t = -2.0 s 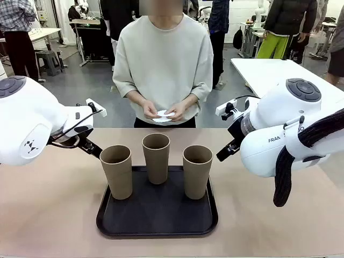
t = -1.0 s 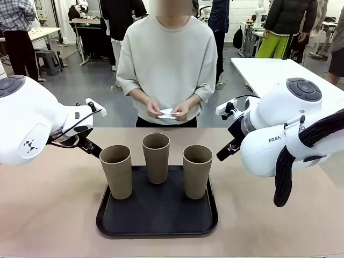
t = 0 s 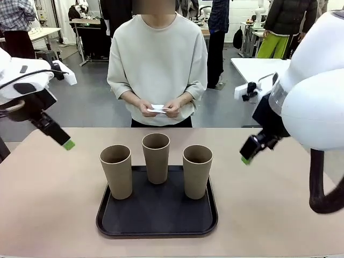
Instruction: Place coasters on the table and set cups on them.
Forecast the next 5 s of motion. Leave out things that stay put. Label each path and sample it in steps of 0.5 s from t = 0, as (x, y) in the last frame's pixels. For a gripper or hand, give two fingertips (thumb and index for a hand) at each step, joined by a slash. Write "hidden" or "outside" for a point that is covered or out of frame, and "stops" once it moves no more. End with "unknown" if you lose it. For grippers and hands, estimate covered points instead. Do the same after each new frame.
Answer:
white paper coaster: (157, 111) (157, 110) (157, 109) (158, 108) (158, 108) (159, 109) (188, 110) (243, 138) (258, 150) stops
hand on the right: (163, 108)/(163, 111) (163, 108)/(162, 111) (163, 108)/(162, 111) (165, 106)/(163, 111) (164, 106)/(165, 111) (165, 108)/(163, 112) (193, 108)/(191, 112) (249, 136)/(253, 133) (262, 147)/(271, 143) (224, 129)/(230, 132) (167, 105)/(162, 113)
robot's left gripper: (71, 146)/(54, 131) (70, 151)/(53, 136) (52, 128)/(45, 129) outside/(3, 129) outside outside stops
robot's right gripper: (268, 147)/(245, 160) (272, 153)/(248, 167) (274, 149)/(254, 151) (332, 150)/(341, 122) outside outside stops

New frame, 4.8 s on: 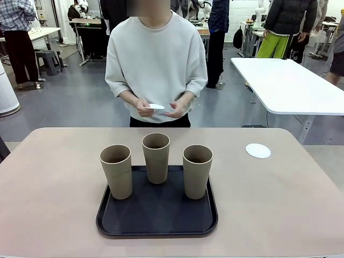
stacked white paper coasters: (154, 106) (151, 107) (147, 108) (152, 108) (158, 107) (160, 107) (161, 107) stops
hand on the left: (149, 106)/(153, 111) (146, 107)/(150, 111) (143, 107)/(147, 111) (148, 107)/(152, 111) (154, 106)/(158, 110) (156, 106)/(160, 110) (157, 105)/(161, 110) (156, 105)/(160, 109) stops
hand on the right: (171, 104)/(165, 114) (162, 106)/(158, 113) (153, 107)/(152, 112) (157, 107)/(156, 110) (164, 106)/(161, 110) (166, 106)/(164, 110) (167, 105)/(164, 109) stops
robot's right gripper: outside (342, 159)/(338, 135) (284, 133)/(265, 129) (275, 161)/(261, 166) (275, 161)/(261, 166) (260, 145)/(263, 157) (254, 144)/(266, 159) (249, 156)/(259, 167) (249, 156)/(260, 168) (244, 157)/(256, 178) (236, 149)/(240, 170)

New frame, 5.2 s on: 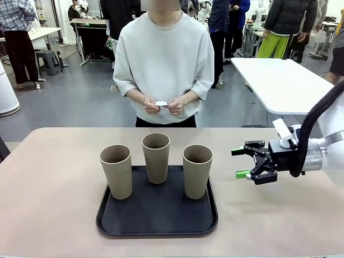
robot's right gripper: (230, 155)/(234, 175) (222, 160)/(227, 181) (216, 162)/(222, 181) (217, 162)/(222, 182) (216, 161)/(221, 181) (209, 161)/(212, 180) (205, 163)/(209, 181) (200, 162)/(204, 180) (196, 163)/(200, 182) (191, 163)/(195, 182) (187, 165)/(191, 184)

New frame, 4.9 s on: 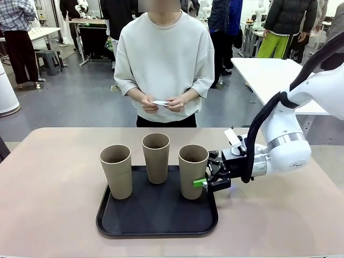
tall brown cup: (192, 171) (191, 170) (192, 164) (201, 141) (207, 125) (209, 121) (245, 97) (257, 98) (270, 99) (275, 102) (277, 106)
robot's right gripper: (188, 165)/(192, 183) (183, 169)/(186, 183) (182, 169)/(185, 180) (192, 140)/(197, 158) (199, 125)/(203, 141) (204, 118)/(207, 133) (240, 98)/(242, 107) (260, 101)/(267, 109) (262, 101)/(270, 109) (264, 107)/(277, 114) (272, 104)/(282, 114)

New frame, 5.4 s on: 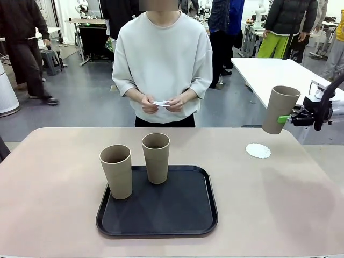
tall brown cup: (279, 109) (274, 116) (269, 121) (268, 122) (267, 126) (265, 129) (264, 132) stops
robot's right gripper: (269, 111)/(277, 120) (262, 120)/(270, 129) (261, 122)/(268, 130) (261, 122)/(268, 130) (257, 128)/(265, 136) (255, 130)/(263, 139) (255, 132)/(263, 141) stops

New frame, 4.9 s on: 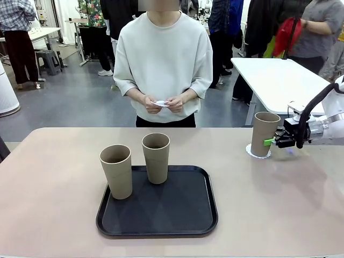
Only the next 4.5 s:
robot's right gripper: (255, 134)/(263, 143) (255, 134)/(263, 143) (255, 133)/(264, 143) (255, 135)/(266, 145) (257, 136)/(268, 147) (263, 139)/(273, 149) (283, 135)/(292, 146) (307, 126)/(316, 142) (318, 118)/(327, 141) (319, 114)/(330, 139)

